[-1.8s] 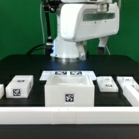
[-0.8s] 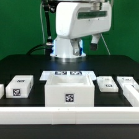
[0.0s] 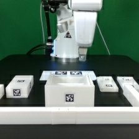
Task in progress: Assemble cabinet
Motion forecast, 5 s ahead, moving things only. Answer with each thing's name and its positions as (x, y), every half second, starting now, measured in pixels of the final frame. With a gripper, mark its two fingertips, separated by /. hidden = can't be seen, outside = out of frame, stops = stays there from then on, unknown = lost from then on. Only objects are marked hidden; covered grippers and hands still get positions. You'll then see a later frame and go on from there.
white open cabinet body: (70, 91) (70, 91) (70, 91) (69, 91) (68, 91) (68, 91) (71, 91) (72, 91) (83, 93) (94, 95) (104, 96)
gripper: (82, 59)/(81, 54) (82, 61)/(76, 55) (76, 69)/(74, 61) (79, 77)/(78, 68) (80, 84)/(80, 74) (82, 85)/(81, 75) (81, 82)/(81, 78) (81, 80)/(81, 80) (81, 80)/(81, 80) (92, 82)/(91, 82) (113, 84)/(113, 84)

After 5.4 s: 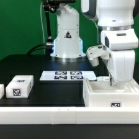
gripper: (114, 86)/(114, 85) (115, 87)/(113, 84) (116, 90)/(111, 81) (116, 87)/(111, 78) (119, 68)/(115, 63) (123, 71)/(119, 65) (133, 78)/(129, 72) (131, 82)/(127, 75) (129, 84)/(126, 79) (128, 82)/(127, 81) (128, 82)/(127, 81)

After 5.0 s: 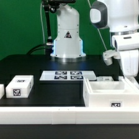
white cabinet door panel: (130, 84) (119, 70) (114, 69) (112, 70) (112, 71) (111, 72) (111, 73) (111, 73) (113, 74) (113, 74) (114, 76)
gripper: (128, 82)/(127, 81) (120, 69)/(120, 69) (113, 67)/(112, 66) (109, 67)/(109, 66) (109, 68)/(109, 68) (108, 69)/(108, 69) (108, 69)/(108, 69) (109, 70)/(109, 69) (111, 70)/(111, 70) (111, 71)/(111, 71) (112, 73)/(112, 72)

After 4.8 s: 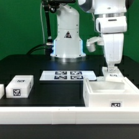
white open cabinet body: (113, 97) (110, 96) stops
white cabinet door panel: (113, 74) (115, 79) (116, 80) (117, 85) (118, 87) stops
gripper: (111, 71)/(111, 71) (113, 77)/(113, 76) (113, 77)/(113, 76) (115, 82)/(115, 81) (115, 84)/(115, 83) (118, 78)/(116, 72) (117, 71)/(116, 65) (113, 65)/(112, 61) (107, 63)/(106, 60) (109, 68)/(109, 64) (110, 71)/(108, 66)

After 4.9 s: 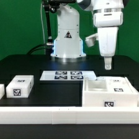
white cabinet door panel: (107, 84) (107, 84) (107, 84) (107, 84) (108, 84) (108, 84) (102, 75) (95, 68) (93, 68) (92, 70) (89, 73)
gripper: (109, 69)/(109, 65) (111, 72)/(108, 68) (110, 79)/(108, 73) (110, 83)/(108, 77) (108, 82)/(107, 79) (108, 81)/(108, 80) (106, 77)/(106, 76) (95, 64)/(95, 64) (94, 65)/(94, 64) (94, 66)/(94, 66) (89, 70)/(89, 69)

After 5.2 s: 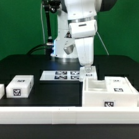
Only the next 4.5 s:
white cabinet door panel: (88, 74) (86, 74) (94, 69) (96, 68) (96, 69) (96, 69) (95, 70) (95, 70) (95, 71) (94, 71)
gripper: (88, 71)/(88, 70) (87, 71)/(87, 70) (96, 65)/(95, 64) (95, 65)/(95, 65) (95, 66)/(95, 65) (96, 66)/(96, 65) (95, 67)/(94, 66) (95, 67)/(94, 67) stops

